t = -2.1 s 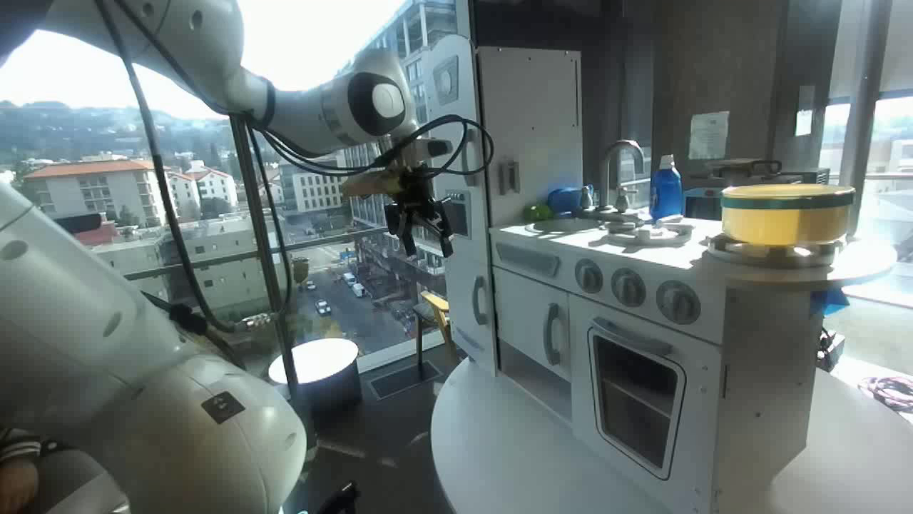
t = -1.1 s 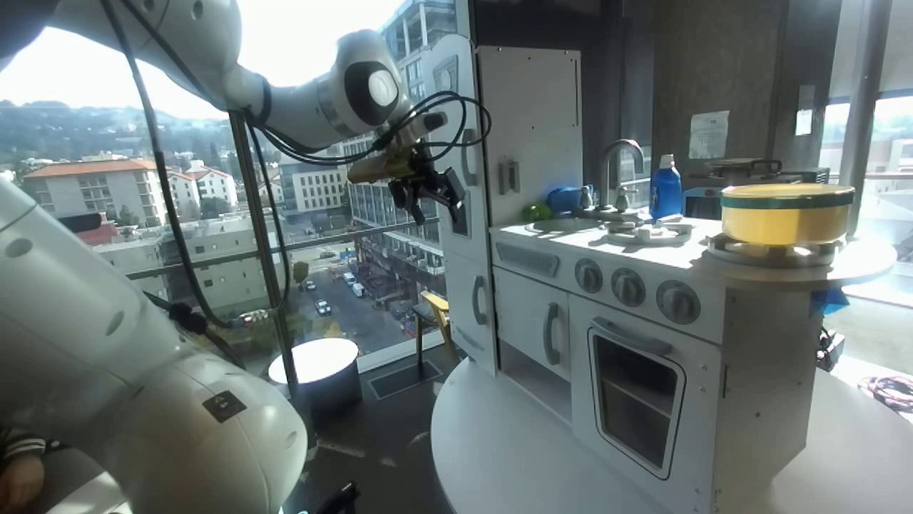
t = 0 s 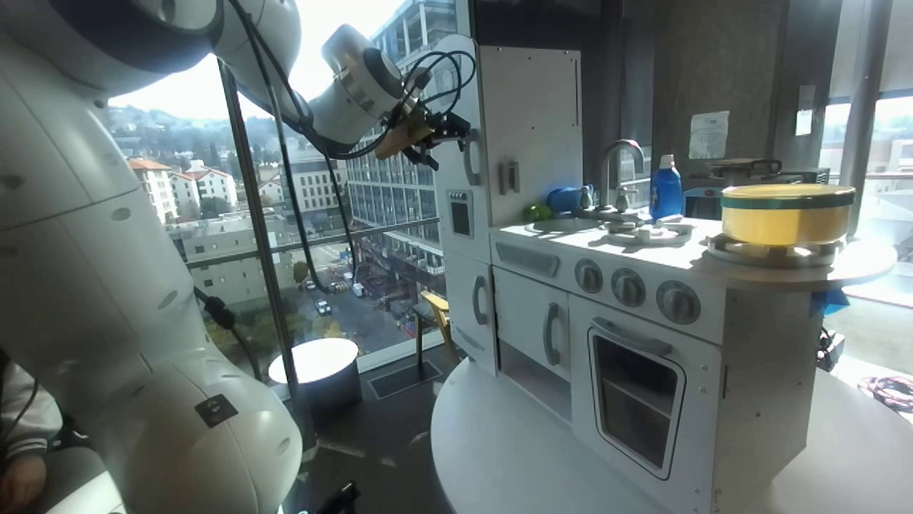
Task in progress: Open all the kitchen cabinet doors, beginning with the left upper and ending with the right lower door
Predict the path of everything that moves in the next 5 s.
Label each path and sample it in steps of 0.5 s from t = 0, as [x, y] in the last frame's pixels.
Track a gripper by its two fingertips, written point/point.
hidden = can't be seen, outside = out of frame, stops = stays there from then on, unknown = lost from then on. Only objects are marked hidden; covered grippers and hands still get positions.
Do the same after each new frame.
tall arched toy fridge door: [462, 151] [462, 151] [462, 151] [459, 151] [448, 153] [415, 161] [395, 161] stops
gripper: [467, 152]/[438, 168] [466, 157]/[437, 175] [467, 155]/[441, 171] [462, 156]/[435, 171] [440, 159]/[409, 168] [408, 166]/[373, 175] [431, 190]/[397, 198] [446, 251]/[413, 256] [447, 254]/[415, 257] [448, 268]/[417, 271] [460, 287]/[429, 290]

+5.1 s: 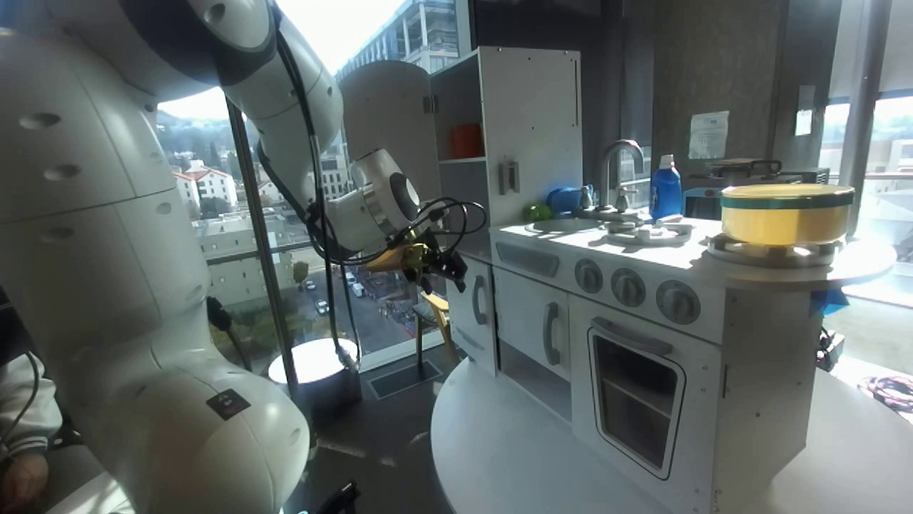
small white toy freezer door: [471, 310] [471, 310] [471, 310] [470, 310] [454, 315] [426, 312] [409, 303] [408, 295] stops
gripper: [462, 289]/[431, 293] [467, 293]/[438, 294] [481, 292]/[452, 293] [479, 291]/[451, 293] [450, 303]/[420, 301] [396, 342]/[366, 335] [429, 331]/[403, 325] [502, 355]/[468, 348] [533, 346]/[492, 344] [536, 337]/[495, 334] [548, 340]/[507, 338]

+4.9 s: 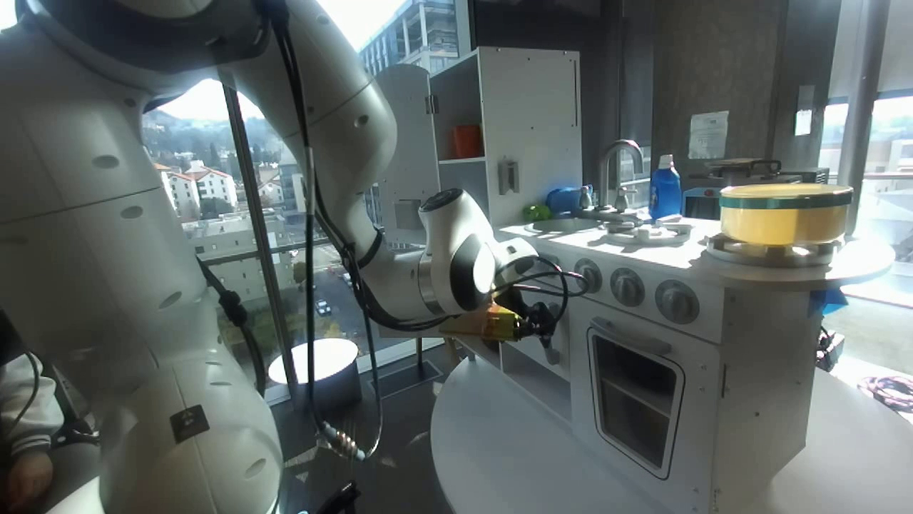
white cabinet door with grey handle: [532, 321] [531, 322] [527, 323] [509, 329] [505, 330] [505, 330] [505, 330] [505, 330] [505, 330] [485, 329] [461, 316]
gripper: [545, 343]/[504, 340] [552, 323]/[511, 324] [541, 326]/[502, 328] [480, 361]/[444, 354] [416, 353]/[392, 347] [430, 305]/[414, 293] [487, 273]/[478, 256] [546, 294]/[537, 274] [531, 306]/[522, 287] [523, 332]/[510, 310] [463, 321]/[446, 299]

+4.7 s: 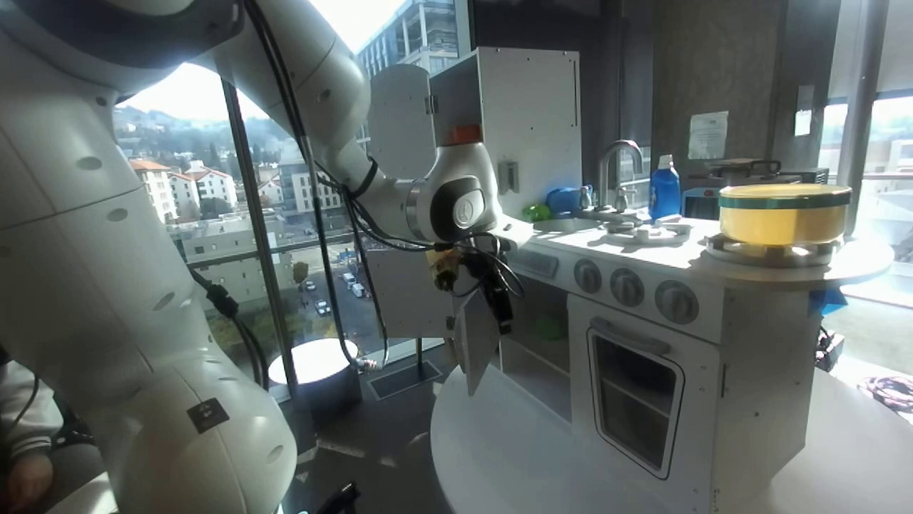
white cabinet door with grey handle: [476, 328] [453, 309] [450, 304] [453, 302] [456, 300] stops
gripper: [508, 332]/[494, 308] [449, 317]/[431, 296] [475, 338]/[461, 316] [496, 361]/[495, 331] [523, 374]/[534, 336] [554, 372]/[577, 330] [575, 368]/[600, 324] [584, 370]/[609, 326] [586, 369]/[611, 324] [583, 367]/[608, 323] [568, 377]/[594, 336]

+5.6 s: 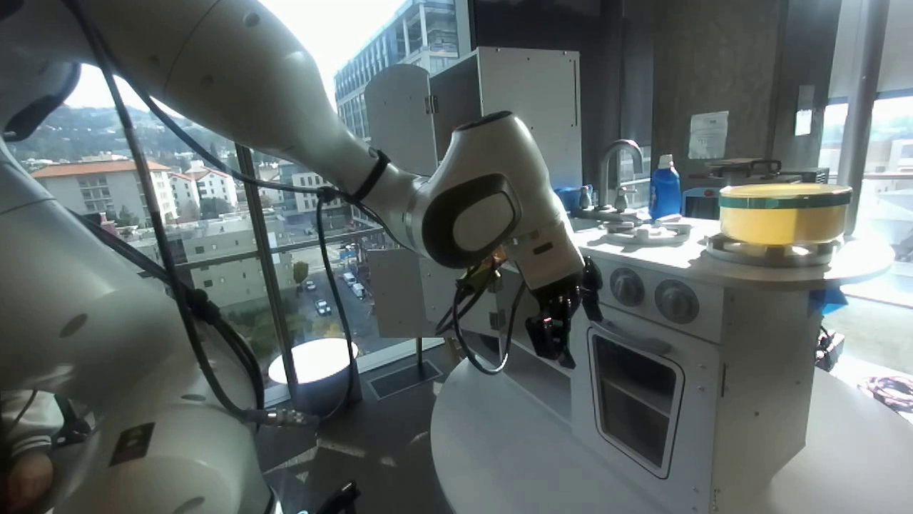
toy oven door with window: [639, 401] [639, 401] [639, 401] [639, 401] [637, 403] [634, 405] [626, 419] [623, 427] stops
gripper: [571, 365]/[595, 322] [583, 369]/[606, 324] [590, 376]/[611, 330] [593, 373]/[615, 326] [588, 375]/[612, 329] [584, 378]/[606, 334] [572, 386]/[599, 343] [569, 347]/[595, 303] [517, 283]/[525, 247] [506, 312]/[506, 283] [538, 342]/[538, 316]

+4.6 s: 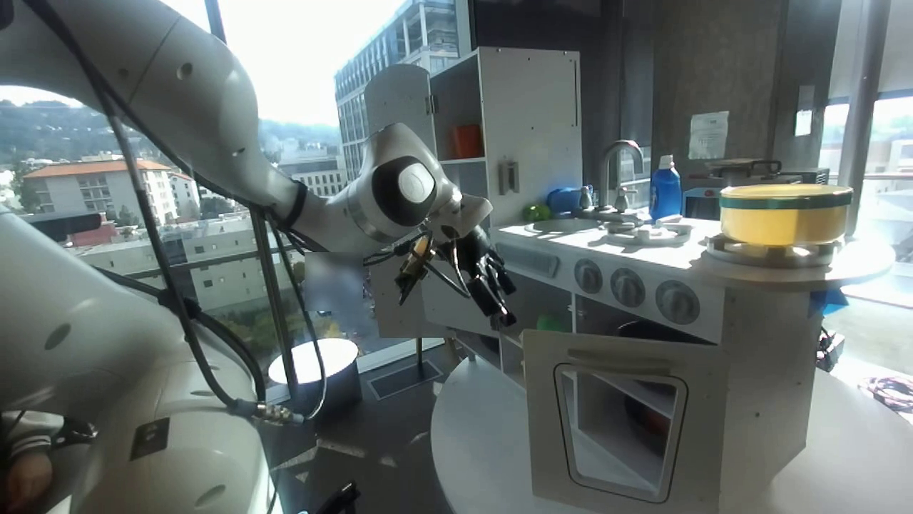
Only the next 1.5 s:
gripper: [513, 321]/[512, 293] [538, 344]/[540, 319] [518, 345]/[523, 322] [473, 313]/[476, 296]

